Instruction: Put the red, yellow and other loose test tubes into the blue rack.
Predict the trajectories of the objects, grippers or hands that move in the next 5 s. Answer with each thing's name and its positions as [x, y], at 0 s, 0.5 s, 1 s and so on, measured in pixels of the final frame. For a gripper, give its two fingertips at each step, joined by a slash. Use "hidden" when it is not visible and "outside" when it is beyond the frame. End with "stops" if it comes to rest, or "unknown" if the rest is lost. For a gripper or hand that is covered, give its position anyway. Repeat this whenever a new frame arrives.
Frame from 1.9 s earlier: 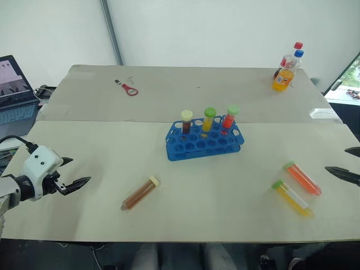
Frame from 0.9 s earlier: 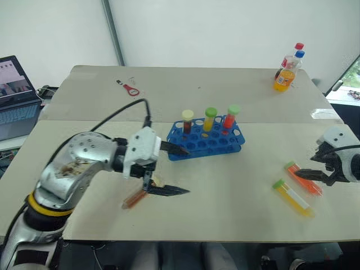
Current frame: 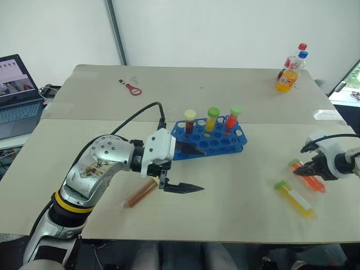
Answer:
red test tube with green cap: [308, 176] [265, 128] [242, 126] [238, 125] [240, 129] [241, 134] [243, 136] [244, 137] [246, 137] hidden hidden
yellow test tube with green cap: [296, 199] [296, 199] [296, 199] [296, 199] [296, 199] [296, 200] [298, 202] [297, 202] [249, 152] [226, 130] [218, 127]
left gripper: [205, 189]/[206, 154] [188, 169]/[181, 140] [189, 166]/[178, 140] [189, 170]/[179, 143] [195, 170]/[186, 143] [200, 180]/[193, 150] [203, 199]/[202, 165] [205, 199]/[204, 166] [185, 178]/[177, 150] [177, 179]/[169, 152] [177, 179]/[168, 152]
right gripper: [293, 172]/[301, 164] [255, 123]/[266, 117] [235, 120]/[248, 116] [233, 117]/[245, 115] [244, 131]/[260, 127] [264, 156]/[287, 144] [284, 195]/[299, 178] [285, 199]/[294, 190] [240, 150]/[252, 143] [217, 125]/[232, 121] [211, 121]/[224, 119]

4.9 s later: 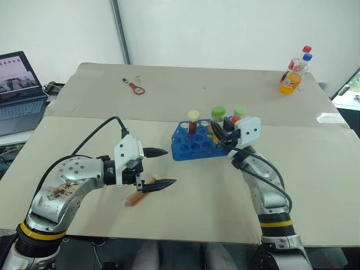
red test tube with green cap: hidden hidden [240, 134] [243, 134] [244, 135] [245, 135] [246, 136] stops
yellow test tube with green cap: [218, 127] [218, 128] [218, 134] [220, 137] [221, 137] [222, 137] [223, 138] stops
brown test tube with cream cap: [143, 191] [143, 191] [142, 191] [143, 191] [143, 191] [144, 191] [145, 188] [151, 174] [178, 143] [205, 126] [206, 128]
left gripper: [177, 180]/[168, 152] [178, 178]/[169, 151] [163, 182]/[155, 158] [148, 203]/[142, 180] [159, 188]/[148, 174] [155, 192]/[144, 180] [155, 191]/[146, 182] [160, 176]/[154, 166] [187, 141]/[180, 131] [213, 123]/[204, 114] [215, 125]/[205, 118]
right gripper: [210, 121]/[224, 118] [212, 121]/[225, 120] [217, 146]/[235, 134] [214, 173]/[226, 149] [215, 196]/[223, 170] [215, 196]/[223, 167] [216, 197]/[223, 167] [220, 195]/[226, 165] [221, 188]/[232, 160] [220, 180]/[238, 158] [224, 178]/[243, 158]

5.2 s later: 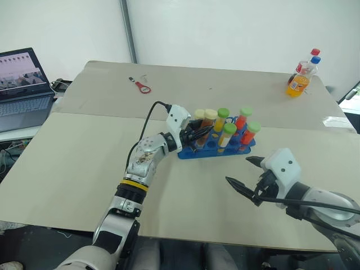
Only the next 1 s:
brown test tube with cream cap: [205, 129] [206, 131] [200, 138]
left gripper: [214, 126]/[204, 120] [215, 128]/[206, 121] [208, 137]/[193, 120]

